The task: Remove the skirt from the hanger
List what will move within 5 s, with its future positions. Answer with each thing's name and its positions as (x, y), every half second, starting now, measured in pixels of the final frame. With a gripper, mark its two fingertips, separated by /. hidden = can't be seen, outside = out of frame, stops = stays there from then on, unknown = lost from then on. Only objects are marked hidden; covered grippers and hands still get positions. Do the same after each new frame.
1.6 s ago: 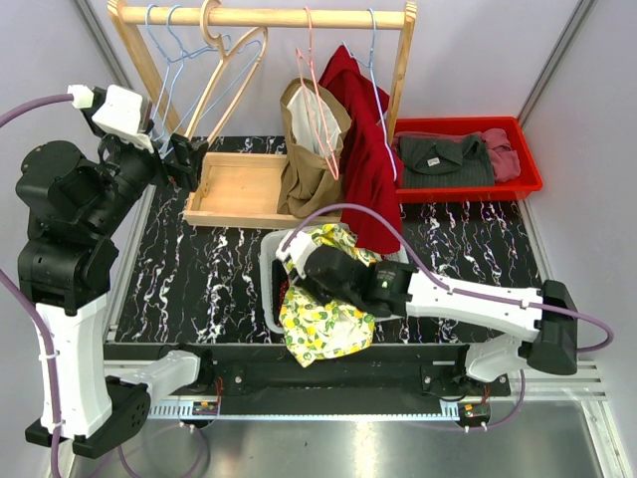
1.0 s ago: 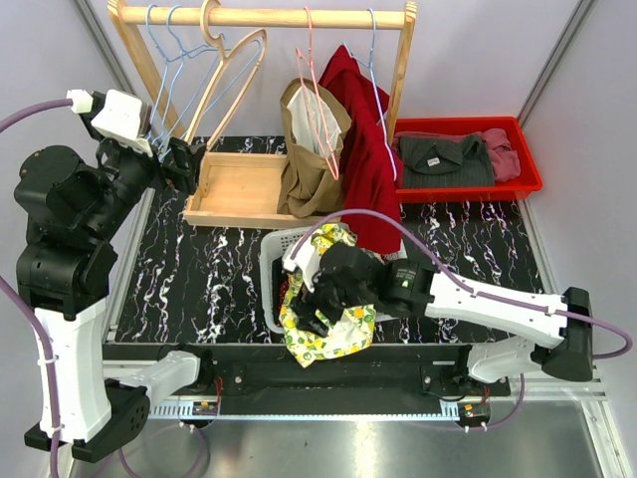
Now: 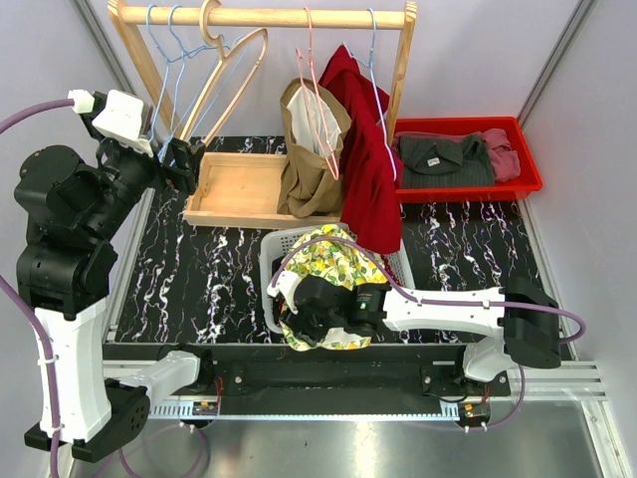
lemon-print skirt: (330, 289) (330, 288) (329, 280) (324, 265) (328, 276) (324, 283) (320, 286) (318, 286) (318, 286) (320, 287) (324, 290)
tan pleated skirt: (313, 152) (313, 152) (313, 152) (313, 152) (313, 152) (313, 152) (312, 152) (310, 152) (295, 156) (259, 174) (255, 237)
pink wire hanger: (317, 98) (317, 98) (317, 98) (317, 98) (317, 98) (317, 98) (313, 97) (303, 95) (279, 89) (216, 83) (186, 111)
robot's left gripper: (152, 124)/(204, 144) (151, 124)/(204, 144) (151, 125)/(204, 145) (154, 130)/(206, 150) (220, 120)/(260, 136) (284, 93)/(323, 102) (299, 92)/(332, 95) (301, 98)/(301, 98) (286, 77)/(286, 77) (186, 77)/(186, 77) (162, 113)/(162, 114)
robot's right gripper: (297, 336)/(305, 322) (297, 324)/(300, 317) (307, 255)/(307, 255) (316, 242)/(316, 242) (313, 286)/(330, 273) (307, 279)/(338, 255) (311, 277)/(344, 253) (325, 266)/(360, 243) (330, 266)/(366, 243) (336, 243)/(376, 219) (372, 209)/(413, 182)

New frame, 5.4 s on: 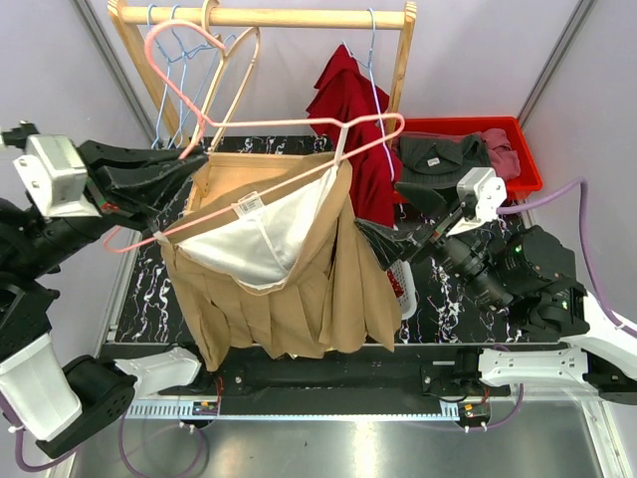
tan pleated skirt: (281, 267) (275, 262) (275, 264) (273, 262) (313, 255) (342, 242) (353, 235) (326, 247) (328, 253) (342, 237) (323, 251)
pink wire hanger: (239, 149) (244, 176) (244, 182) (241, 183) (253, 179) (258, 185) (262, 179) (274, 138) (295, 94) (270, 72) (267, 60)
robot's left gripper: (208, 149)/(208, 149) (222, 175)/(223, 175) (222, 185)/(222, 185) (217, 188)/(218, 188) (220, 185)/(220, 185) (225, 189)/(225, 189) (227, 192)/(227, 192) (250, 147)/(250, 147) (259, 112)/(259, 112) (237, 101)/(237, 101) (249, 77)/(249, 77)
robot's right gripper: (353, 218)/(391, 184) (327, 224)/(365, 187) (330, 203)/(359, 175) (318, 196)/(321, 193) (371, 174)/(374, 171) (403, 158)/(406, 155) (433, 139)/(437, 137) (335, 163)/(339, 161) (336, 166)/(340, 164) (412, 159)/(416, 157) (328, 178)/(331, 176)

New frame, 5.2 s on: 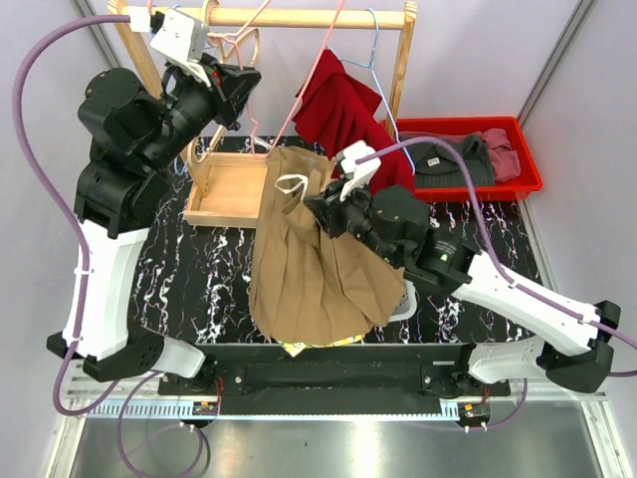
tan pleated skirt: (316, 256) (318, 266) (320, 273) (318, 273) (332, 250) (350, 230) (339, 255) (324, 283) stops
pink wire hanger: (267, 55) (259, 58) (251, 61) (244, 67) (251, 94) (253, 142) (238, 168) (223, 225) (207, 259) stops
robot's left gripper: (256, 71)/(257, 71) (248, 76)/(248, 76) (242, 85)/(242, 85) (229, 93)/(229, 94) (231, 121)/(231, 121) (217, 183)/(218, 183) (209, 185)/(209, 185) (205, 188)/(210, 191) (203, 219)/(212, 224) (154, 247)/(185, 253) (176, 244)/(197, 249)
robot's right gripper: (308, 198)/(311, 196) (322, 197)/(336, 189) (318, 206)/(357, 186) (305, 254)/(335, 235) (346, 206)/(346, 206) (382, 193)/(383, 192) (326, 227)/(326, 227) (311, 285)/(312, 284) (310, 255)/(343, 232) (322, 238)/(361, 212) (327, 244)/(365, 219)

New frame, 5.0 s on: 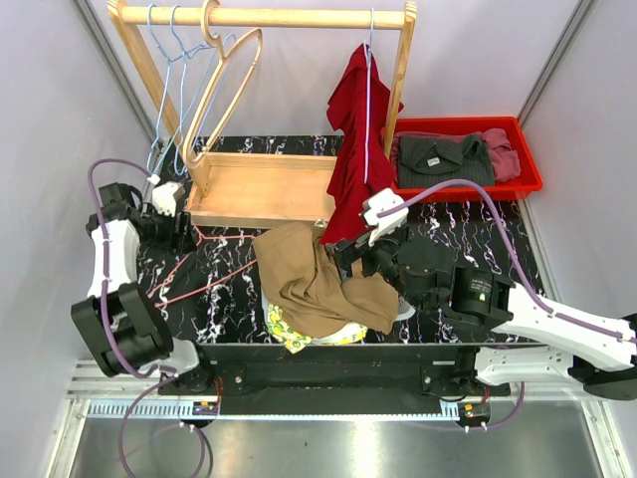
pink wire hanger: (207, 261) (207, 261) (207, 261) (207, 261) (205, 259) (178, 224) (169, 216) (186, 220) (237, 219) (234, 159) (236, 117)
wooden hanger: (221, 84) (221, 84) (221, 84) (221, 84) (221, 84) (222, 84) (227, 85) (228, 86) (236, 83) (233, 84) (224, 84)
robot's left gripper: (177, 244)/(197, 249) (167, 259)/(181, 263) (167, 270)/(184, 275) (167, 274)/(182, 279) (172, 276)/(173, 277) (150, 233)/(151, 233) (142, 213)/(143, 214) (157, 254)/(158, 255) (197, 261)/(198, 262) (193, 201)/(194, 202) (183, 144)/(184, 144)
robot's right gripper: (328, 244)/(366, 219) (330, 244)/(369, 220) (319, 241)/(357, 216) (307, 231)/(347, 205) (312, 229)/(351, 204) (312, 230)/(350, 204) (298, 236)/(334, 210) (316, 235)/(353, 209) (326, 233)/(363, 208) (341, 229)/(378, 206) (321, 228)/(359, 204)

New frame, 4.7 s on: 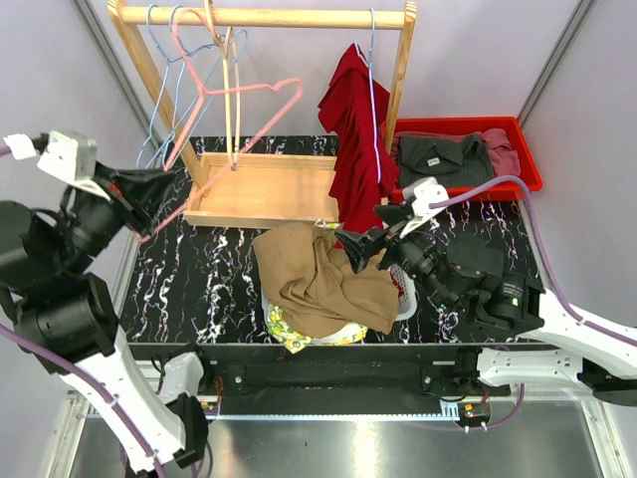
pink wire hanger: (219, 124) (241, 110) (242, 85) (250, 77) (258, 80) (262, 84) (266, 82) stops
blue wire hanger: (370, 93) (370, 92) (368, 88) (368, 89) (368, 89) (368, 88) (368, 88) (368, 88) (368, 88) (368, 85) (368, 77)
robot's left gripper: (171, 168)/(172, 168) (219, 135)/(220, 135) (224, 113)/(225, 113) (228, 101)/(229, 101) (247, 111)/(247, 112) (240, 123)/(255, 125) (232, 81)/(280, 90) (282, 119)/(322, 137) (254, 115)/(298, 136) (255, 118)/(299, 139) (256, 123)/(299, 144)
robot's right gripper: (336, 230)/(373, 207) (321, 227)/(359, 203) (319, 226)/(358, 203) (319, 226)/(358, 203) (326, 223)/(366, 201) (349, 197)/(394, 183) (385, 181)/(432, 183) (395, 73)/(443, 79) (366, 81)/(409, 78) (356, 106)/(379, 102) (366, 99)/(366, 99)

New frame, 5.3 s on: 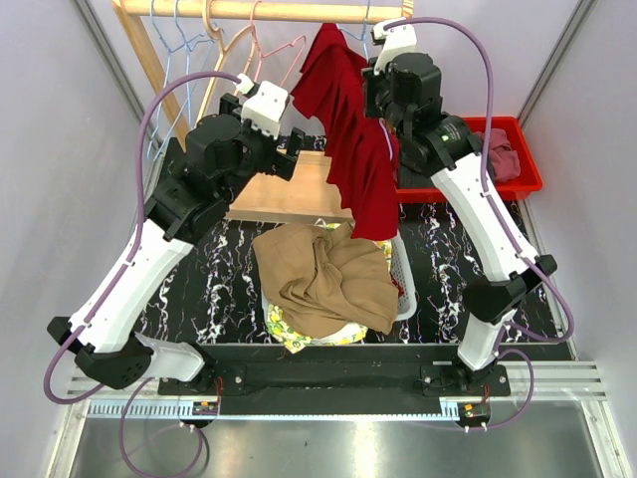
red ruffled skirt: (352, 132) (381, 208) (403, 227) (401, 237) (370, 225) (310, 202) (315, 231) (324, 263) (333, 277) (340, 273) (343, 272)
blue wire hanger: (367, 73) (385, 136) (425, 157) (422, 167) (399, 179) (400, 179) (400, 157) (401, 133) (386, 106) (361, 82) (353, 78)
robot's left gripper: (254, 124)/(297, 145) (279, 141)/(314, 169) (288, 145)/(322, 172) (330, 161)/(330, 161) (312, 119)/(312, 119) (237, 68)/(238, 68) (279, 110)/(279, 110) (344, 212)/(344, 212) (344, 284)/(344, 284) (355, 283)/(361, 300) (345, 264)/(355, 299)
robot's right gripper: (367, 87)/(367, 87) (388, 160)/(388, 160) (426, 184)/(426, 184) (422, 193)/(422, 193) (401, 200)/(401, 200) (406, 194)/(406, 194) (428, 171)/(428, 171) (419, 157)/(419, 157) (391, 135)/(391, 135) (360, 101)/(360, 101) (359, 97)/(359, 97)

